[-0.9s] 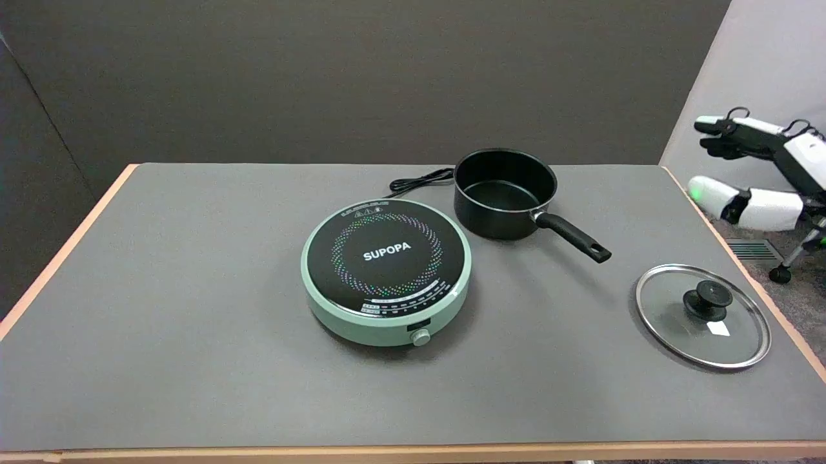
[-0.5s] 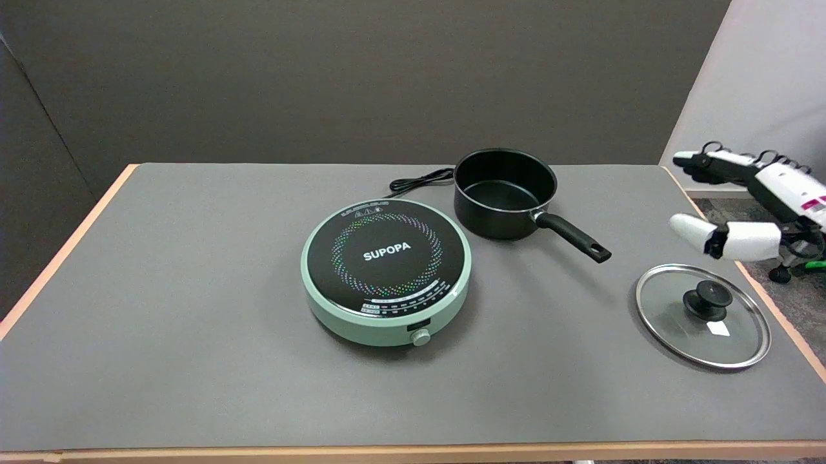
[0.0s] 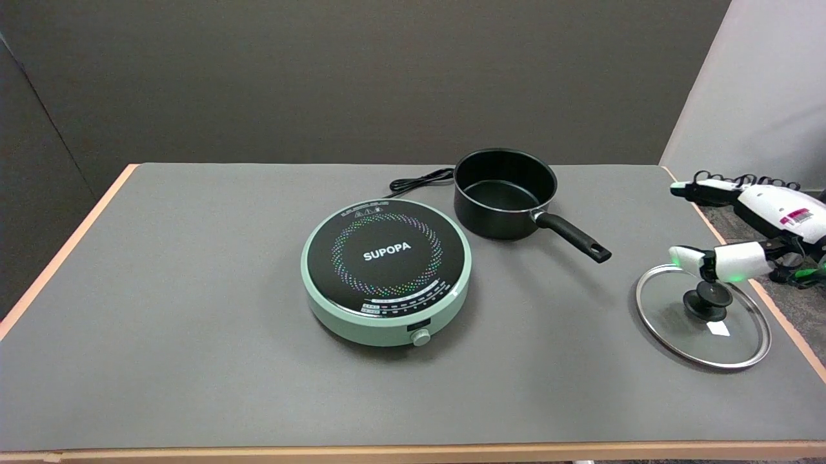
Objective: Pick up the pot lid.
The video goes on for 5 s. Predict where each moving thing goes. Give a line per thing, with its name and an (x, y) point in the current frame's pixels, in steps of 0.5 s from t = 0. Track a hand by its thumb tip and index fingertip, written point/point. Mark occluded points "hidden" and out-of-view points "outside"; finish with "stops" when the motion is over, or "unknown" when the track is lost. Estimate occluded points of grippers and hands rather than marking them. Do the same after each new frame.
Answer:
white five-fingered robot hand: (671, 253)/(672, 189) (694, 277)/(695, 216) (706, 301)/(702, 242) (706, 312)/(700, 258) (704, 313)/(699, 263) (703, 316)/(698, 269) (702, 321)/(699, 283) (700, 314)/(698, 291) (691, 314)/(698, 293) (685, 308)/(695, 288) (679, 300)/(692, 280)

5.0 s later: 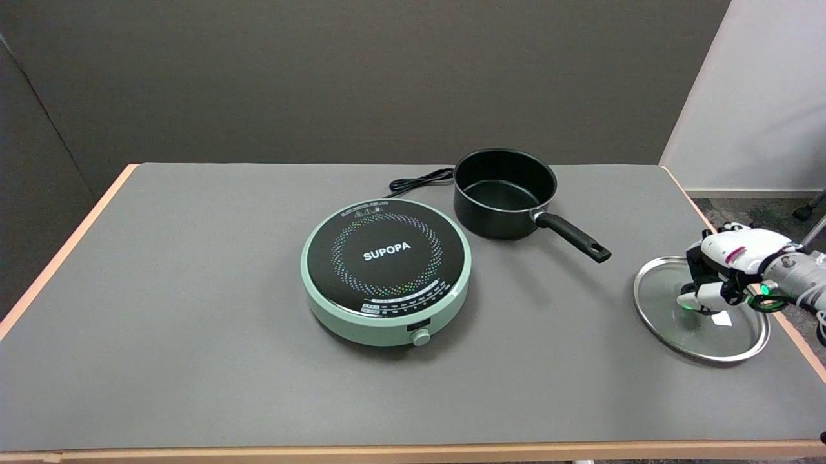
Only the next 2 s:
glass pot lid with black knob: (702, 308) (698, 290) (697, 262) (681, 217) (678, 184)
white five-fingered robot hand: (679, 300)/(692, 280) (676, 282)/(690, 262) (675, 255)/(690, 233) (662, 210)/(678, 188) (659, 178)/(676, 156)

